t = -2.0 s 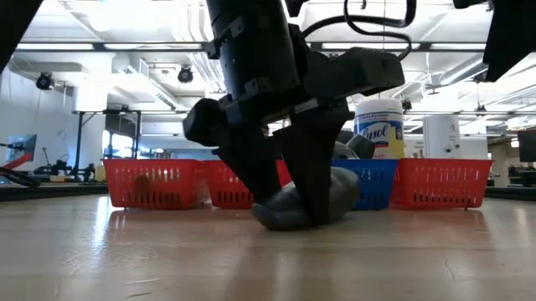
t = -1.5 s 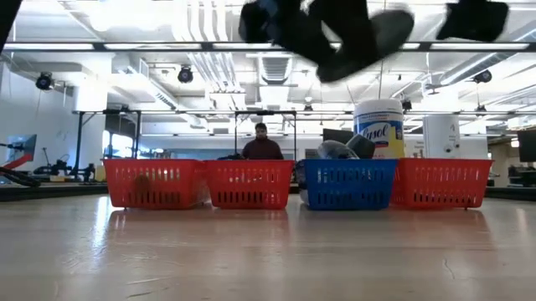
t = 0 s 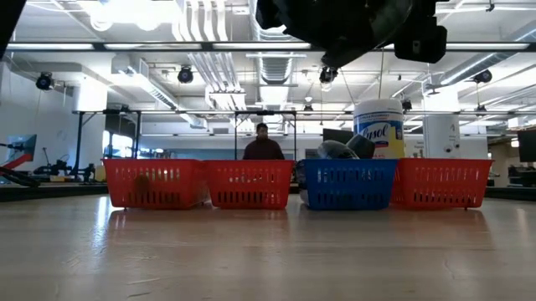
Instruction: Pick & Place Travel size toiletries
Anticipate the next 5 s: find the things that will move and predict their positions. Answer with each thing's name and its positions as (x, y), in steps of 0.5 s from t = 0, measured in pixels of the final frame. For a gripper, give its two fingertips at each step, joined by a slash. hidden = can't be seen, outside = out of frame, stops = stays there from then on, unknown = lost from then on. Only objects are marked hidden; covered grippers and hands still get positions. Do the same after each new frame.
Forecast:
gray toiletry bottle: (379, 18) (365, 60) (351, 101) (354, 119) (357, 136) (359, 150) stops
robot's left gripper: (340, 56)/(361, 50) (275, 59)/(305, 47) (191, 67)/(213, 68) (168, 88)/(180, 81) (156, 80)/(163, 73) (155, 83)/(161, 75) (163, 76)/(168, 62) (163, 74)/(166, 55) (174, 79)/(177, 57) (188, 76)/(192, 51) (189, 75)/(194, 50)
robot's right gripper: (374, 5)/(378, 41) (371, 41)/(377, 66) (349, 90)/(362, 103) (320, 116)/(342, 120) (313, 139)/(337, 136) (306, 122)/(340, 118) (284, 60)/(313, 76) (277, 10)/(294, 44) (315, 50)/(329, 74) (323, 52)/(338, 80) (354, 108)/(376, 122)

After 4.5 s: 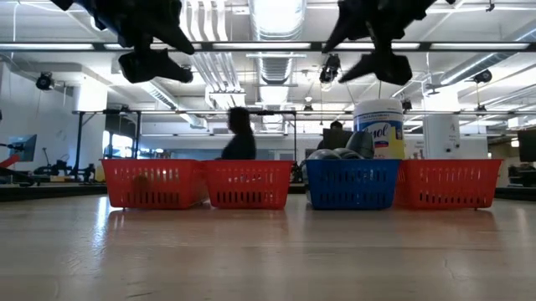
gray toiletry bottle: (359, 150) (359, 150) (359, 150) (339, 147) (341, 151) (344, 152) (347, 151) (350, 150) stops
robot's left gripper: (188, 76)/(192, 51) (189, 75)/(194, 50) (189, 75)/(194, 50) (190, 75)/(194, 51) (190, 75)/(193, 51) (189, 76)/(192, 53) (191, 67)/(191, 39) (208, 53)/(202, 20) (176, 53)/(166, 22) (144, 97)/(135, 68) (144, 97)/(135, 68)
robot's right gripper: (323, 52)/(338, 80) (354, 108)/(376, 122) (351, 147)/(376, 158) (339, 131)/(349, 137) (338, 130)/(342, 132) (334, 150)/(339, 152) (327, 94)/(333, 101) (352, 30)/(356, 46) (371, 20)/(368, 45) (391, 70)/(389, 93) (420, 150)/(420, 163)

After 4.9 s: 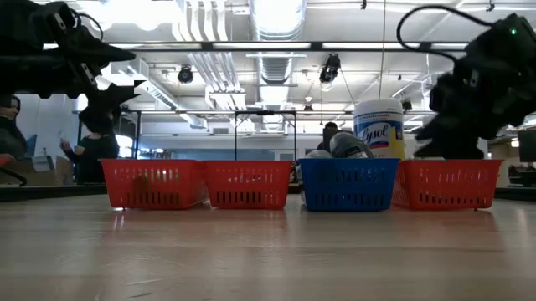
red plastic basket: (445, 183) (459, 170) (455, 171) (455, 171) (454, 171) (451, 174) (449, 179) (446, 184) stops
robot's left gripper: (144, 97)/(135, 68) (130, 74)/(106, 51) (133, 76)/(113, 64) stops
robot's right gripper: (412, 134)/(412, 149) (430, 166)/(430, 175) (430, 168)/(430, 174) (430, 169)/(430, 174) (430, 167)/(430, 175) (431, 161)/(428, 172) (421, 43)/(407, 60) (432, 60)/(416, 72) (441, 59)/(424, 69) (437, 62)/(425, 71) (434, 64)/(427, 70)

